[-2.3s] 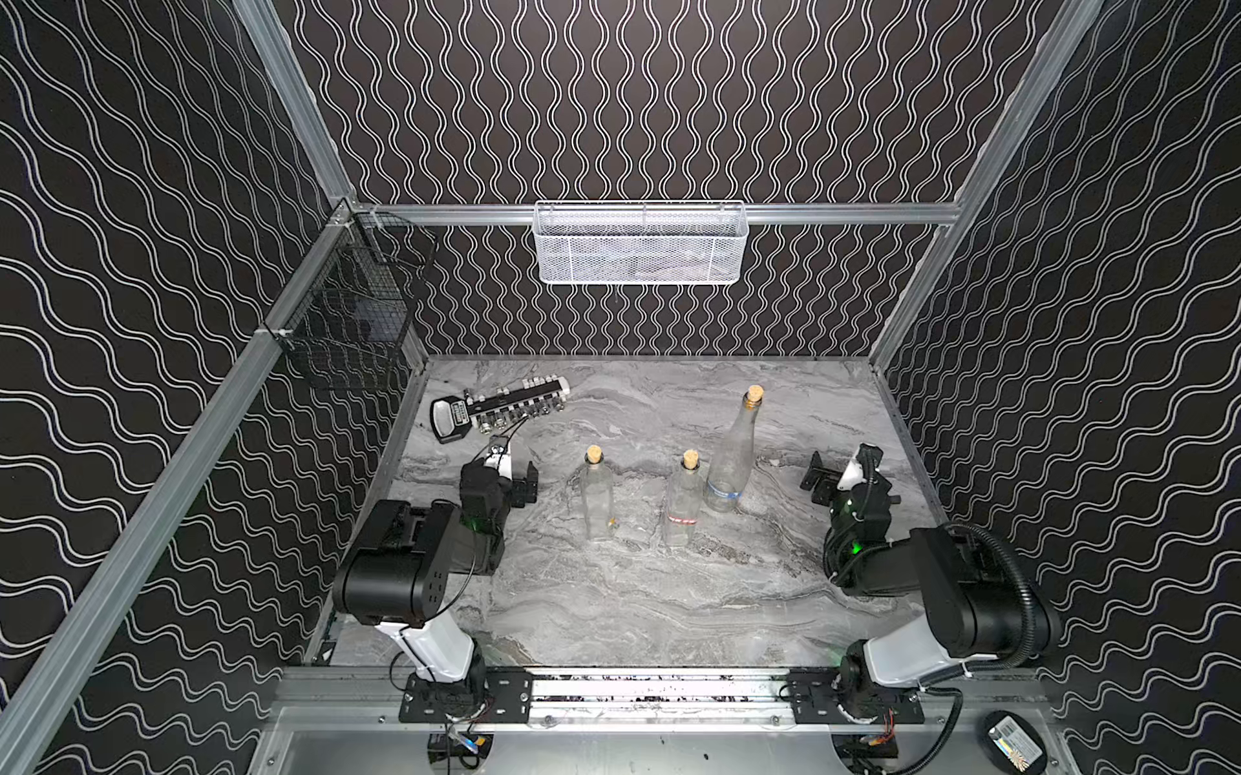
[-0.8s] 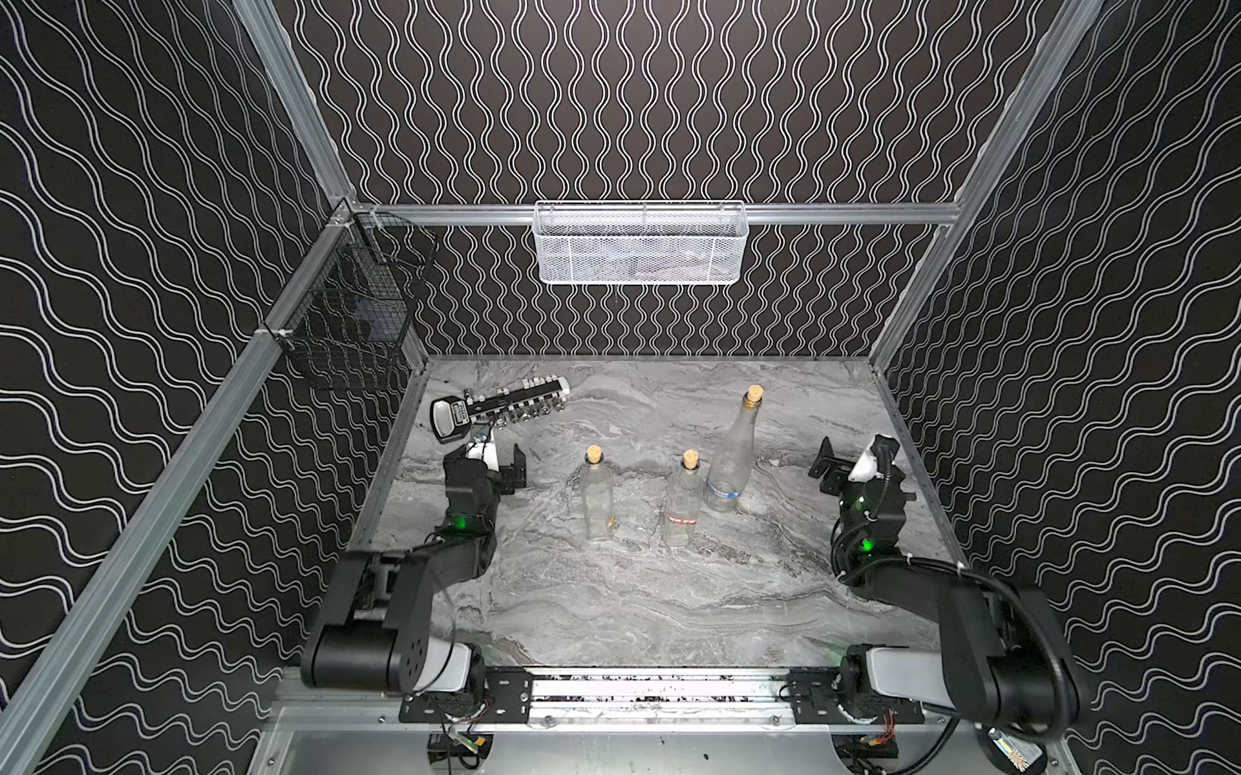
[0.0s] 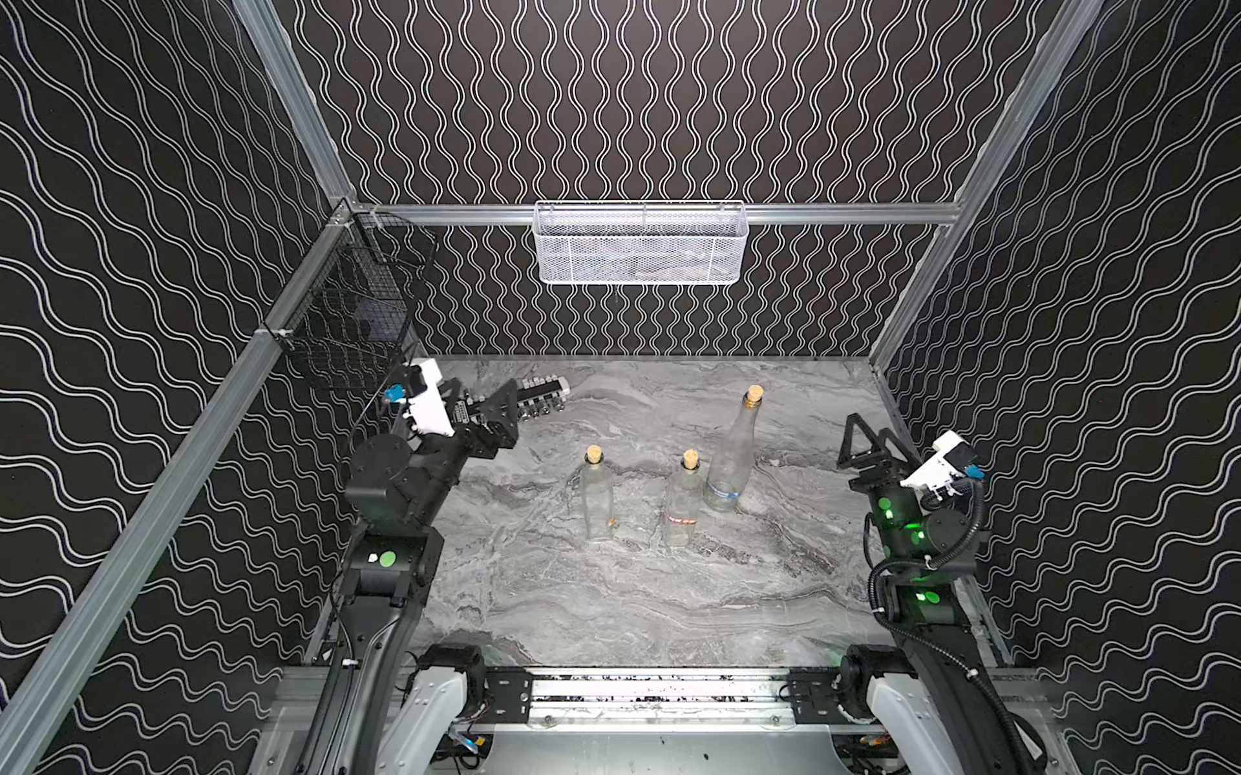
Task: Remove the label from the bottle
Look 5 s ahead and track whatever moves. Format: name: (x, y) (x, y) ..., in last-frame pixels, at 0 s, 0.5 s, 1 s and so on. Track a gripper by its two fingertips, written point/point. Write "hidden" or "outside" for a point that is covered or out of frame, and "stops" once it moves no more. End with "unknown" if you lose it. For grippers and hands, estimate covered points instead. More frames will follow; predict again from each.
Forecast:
robot's left gripper: (461, 380)/(515, 383) (583, 397)/(620, 441) (656, 420)/(689, 473) (645, 453)/(676, 499) (668, 455)/(701, 493) (678, 448)/(711, 481) (694, 454)/(711, 471) (699, 457)/(711, 469) (690, 445)/(708, 451) (664, 442)/(682, 441) (675, 449)/(693, 451)
robot's right gripper: (852, 416)/(881, 430) (806, 448)/(834, 439) (794, 465)/(819, 445) (773, 495)/(788, 464) (773, 511)/(786, 477) (773, 514)/(787, 480) (770, 511)/(786, 480) (768, 503)/(784, 479) (749, 510)/(773, 489) (710, 546)/(739, 523) (693, 558)/(728, 531)

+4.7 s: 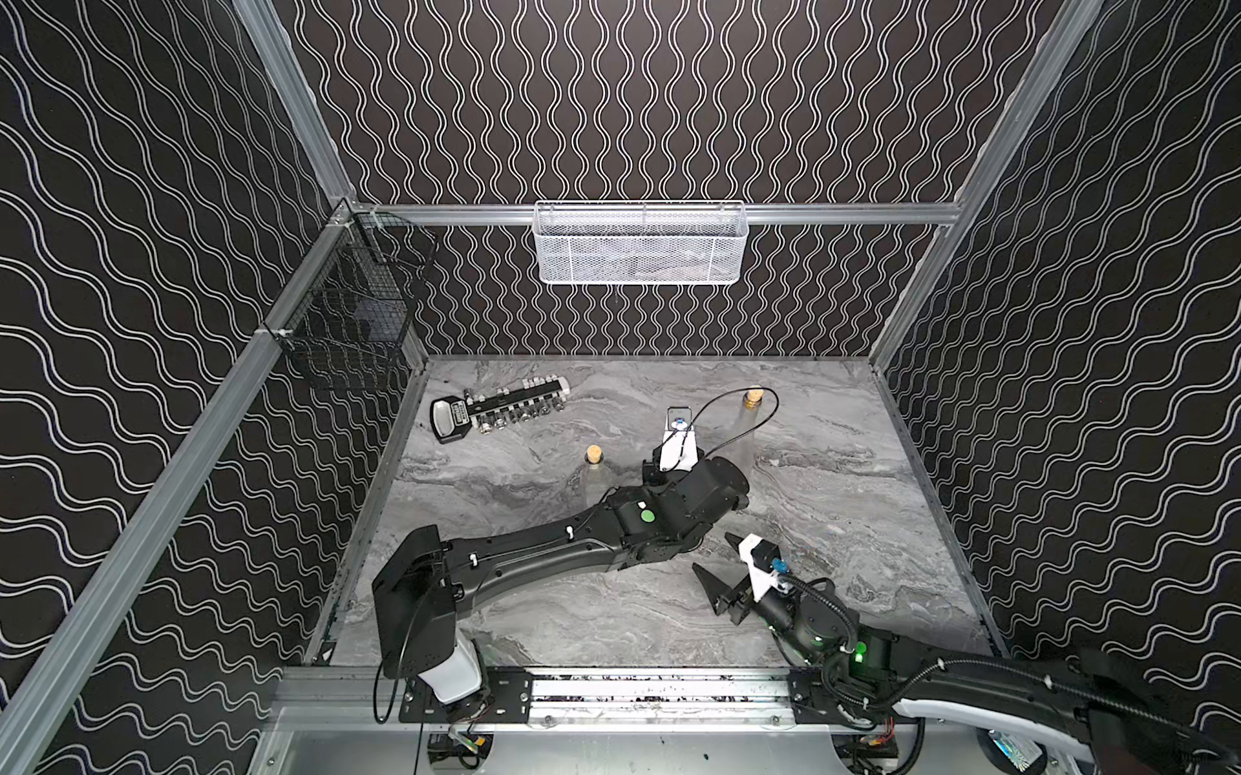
corked square glass bottle with red label: hidden hidden hidden (685, 506) (685, 506) (685, 508) (687, 511) (687, 516) (680, 528) (674, 541) (677, 541)
robot's left gripper: (669, 443)/(687, 443) (680, 456)/(697, 460) (685, 458)/(714, 467) (676, 442)/(730, 469) (624, 435)/(673, 478) (623, 458)/(666, 503) stops
robot's right gripper: (694, 564)/(726, 536) (697, 549)/(734, 523) (703, 548)/(745, 522) (700, 545)/(745, 515) (695, 500)/(737, 465) (675, 471)/(716, 445) (673, 457)/(692, 443) (671, 487)/(678, 472) (661, 531)/(660, 513) (656, 524)/(656, 500) (674, 522)/(685, 461)

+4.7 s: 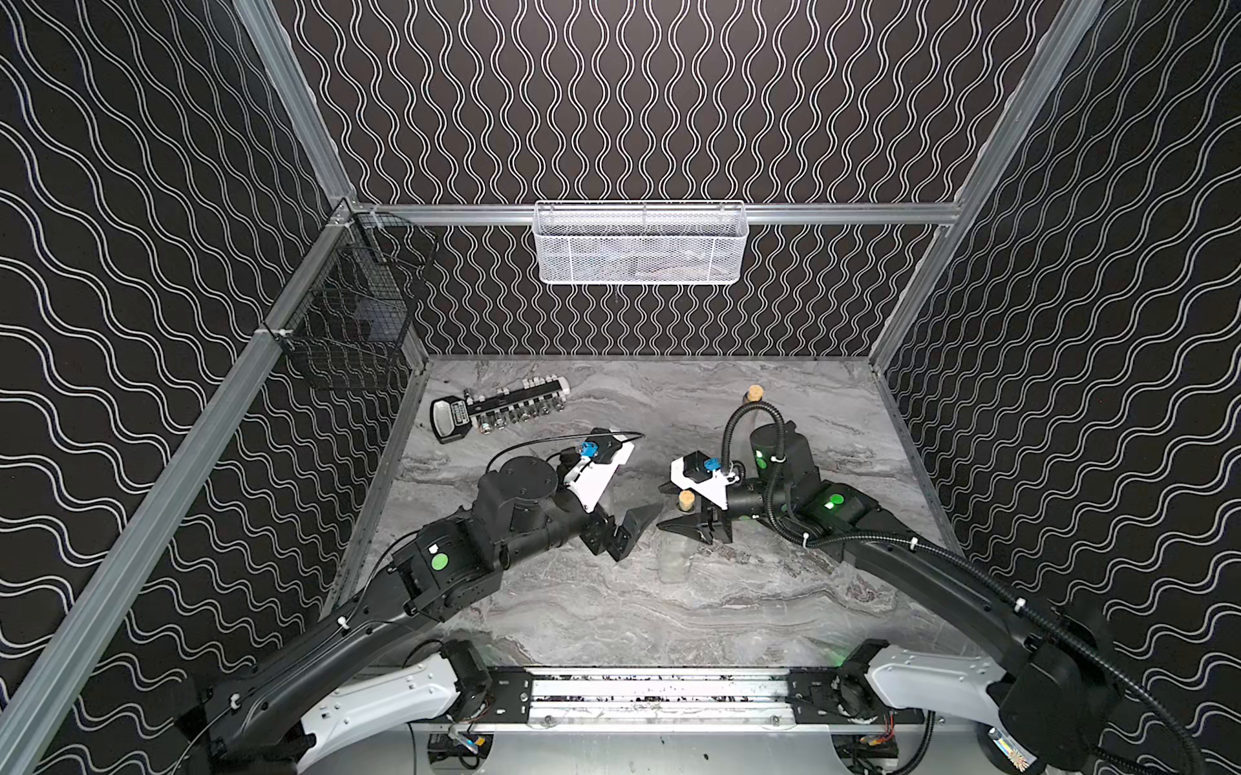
robot's left gripper: (618, 460)/(661, 506) (635, 464)/(675, 512) (669, 481)/(702, 528) (686, 490)/(706, 519) (683, 487)/(695, 500) (674, 470)/(689, 479) stops
robot's right gripper: (658, 526)/(660, 491) (707, 513)/(733, 449) (756, 541)/(784, 484) (741, 534)/(766, 500) (728, 547)/(747, 529) (712, 552)/(731, 540) (686, 547)/(707, 538) (681, 534)/(698, 528) stops

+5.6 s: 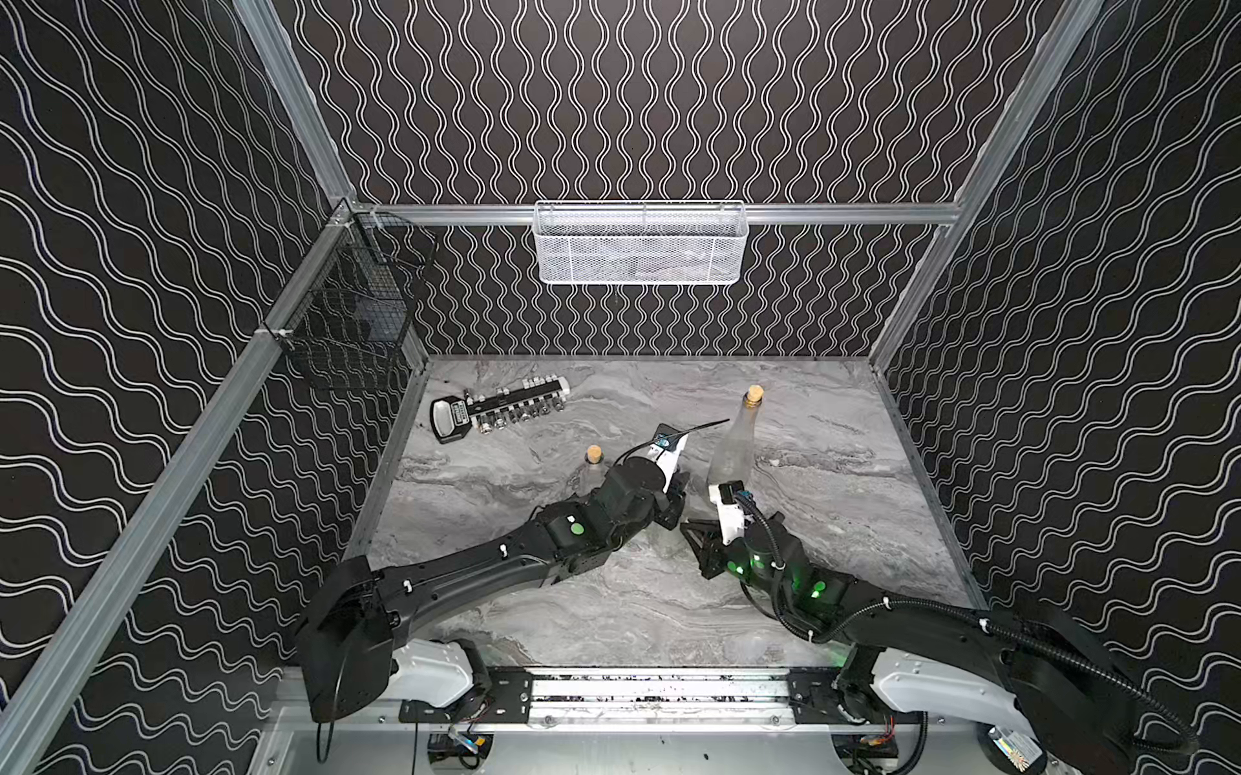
robot's left gripper: (674, 470)/(690, 478) (675, 470)/(690, 478) (677, 471)/(692, 480) (674, 476)/(689, 485) (672, 473)/(687, 484) (672, 475)/(686, 486) (678, 477)/(691, 490) (682, 480)/(694, 493) (683, 482)/(695, 496) stops
robot's right gripper: (682, 525)/(689, 523) (684, 524)/(686, 523) (693, 521)/(694, 521) (697, 520)/(698, 520) (692, 525)/(693, 524) (693, 528)/(694, 527) (696, 532)/(697, 531) (700, 530)/(701, 529) (702, 526)/(704, 525) (705, 523)/(707, 523) (711, 519)/(713, 519)

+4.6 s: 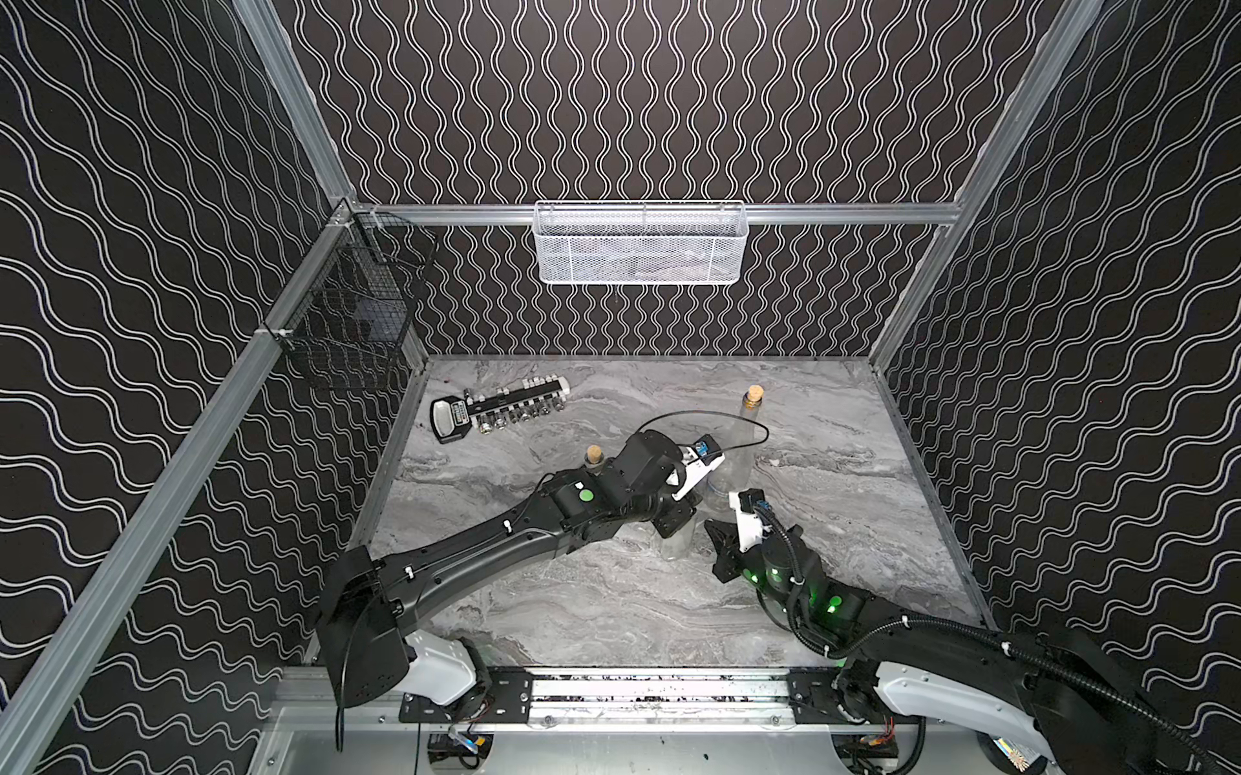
corked square glass bottle with red label: (679, 517) (680, 519) (678, 520) (675, 522) (671, 523) (667, 534) (669, 538) (667, 541) (667, 541) stops
robot's left gripper: (688, 485)/(698, 500) (691, 487)/(702, 502) (694, 488)/(704, 503) (695, 491)/(705, 506) (682, 491)/(692, 506) (684, 510)/(691, 528) (688, 509)/(691, 527) (692, 528)/(692, 546) (692, 527)/(692, 546) (693, 525)/(693, 543) (683, 491)/(694, 534)
robot's right gripper: (707, 522)/(708, 522) (712, 519)/(714, 518) (716, 516)/(717, 516) (721, 521)/(745, 516) (730, 521)/(758, 513) (715, 542)/(737, 519) (689, 595)/(704, 541) (671, 579)/(687, 528) (666, 572)/(679, 528) (671, 561)/(680, 538) (680, 539)/(686, 527)

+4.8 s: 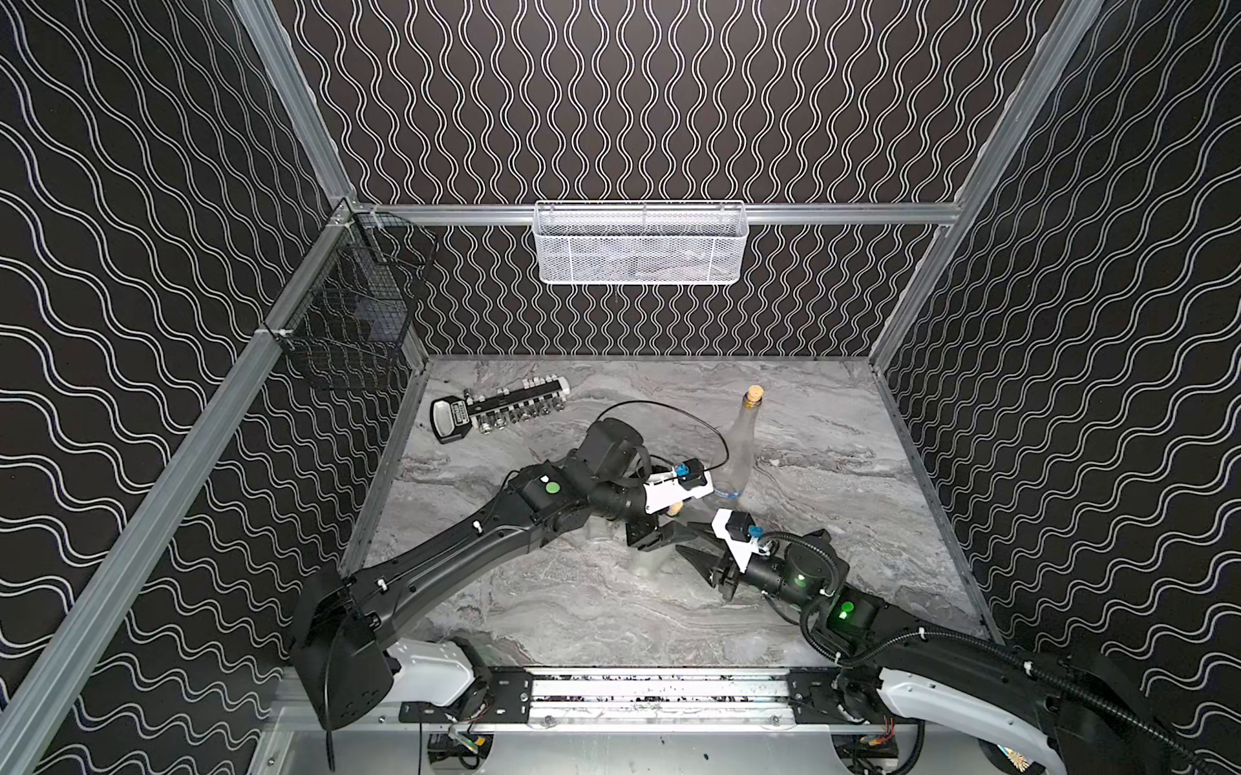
corked square glass bottle with red label: (667, 544) (666, 560) (664, 576) (663, 585) (663, 585) (663, 585) (657, 583) (648, 580) (645, 566) (648, 548) (652, 550)
corked square glass bottle with orange label: (597, 498) (587, 489) (576, 480) stops
robot's left gripper: (689, 500)/(696, 538) (685, 493)/(694, 517) (681, 467)/(696, 494) (660, 448)/(688, 474) (660, 484)/(691, 499) (649, 498)/(679, 508) (648, 507)/(675, 514) (663, 507)/(673, 510) (660, 480)/(673, 483) (674, 497)/(682, 510) (700, 506)/(703, 523)
robot's right gripper: (676, 548)/(687, 527) (676, 541)/(684, 526) (672, 532)/(690, 510) (696, 527)/(733, 496) (738, 541)/(767, 510) (741, 541)/(772, 513) (743, 541)/(774, 513) (746, 537)/(778, 512) (747, 534)/(779, 510) (732, 548)/(764, 514) (719, 555)/(750, 517)

